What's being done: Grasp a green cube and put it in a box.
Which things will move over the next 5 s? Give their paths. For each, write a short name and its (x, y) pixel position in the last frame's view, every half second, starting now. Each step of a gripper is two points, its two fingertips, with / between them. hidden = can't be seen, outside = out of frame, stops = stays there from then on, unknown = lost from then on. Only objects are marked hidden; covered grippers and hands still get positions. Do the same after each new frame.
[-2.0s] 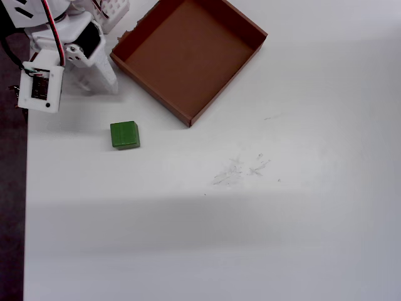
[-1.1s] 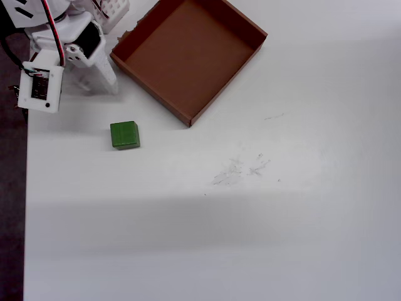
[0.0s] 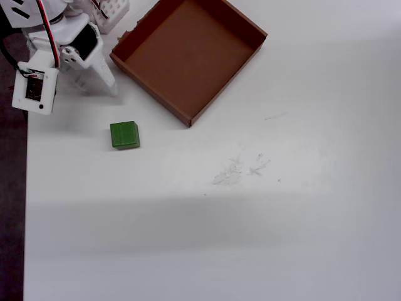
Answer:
green cube: (125, 135) (125, 135) (125, 135) (125, 135) (125, 135) (125, 135) (125, 135) (125, 136) (124, 137) (124, 135) (122, 126)
gripper: (86, 91)/(96, 98) (80, 101)/(97, 111) (85, 128)/(107, 139) (109, 143)/(136, 154) (108, 139)/(136, 147) (108, 144)/(131, 151) (110, 150)/(126, 155) (113, 153)/(126, 156) (114, 154)/(124, 156) (115, 153)/(122, 154) (111, 140)/(118, 142)

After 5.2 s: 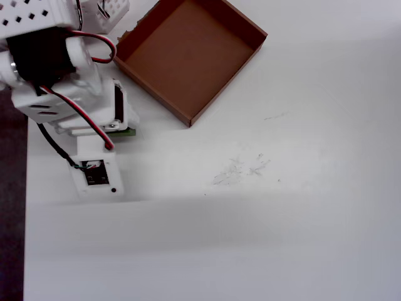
green cube: (121, 123) hidden hidden hidden hidden (179, 66) stops
gripper: (110, 139)/(117, 141) (133, 107)/(141, 107) (165, 82)/(173, 82) (169, 82)/(176, 81) (168, 83)/(180, 81) (166, 85)/(191, 82) (152, 92)/(178, 93) (79, 119)/(85, 121) (79, 97)/(79, 97) (80, 87)/(81, 87) (77, 86)/(81, 89)

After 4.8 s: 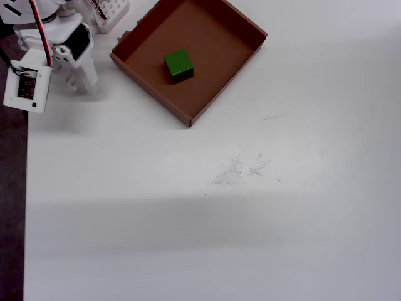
gripper: (78, 86)/(80, 88) (78, 87)/(86, 93) stops

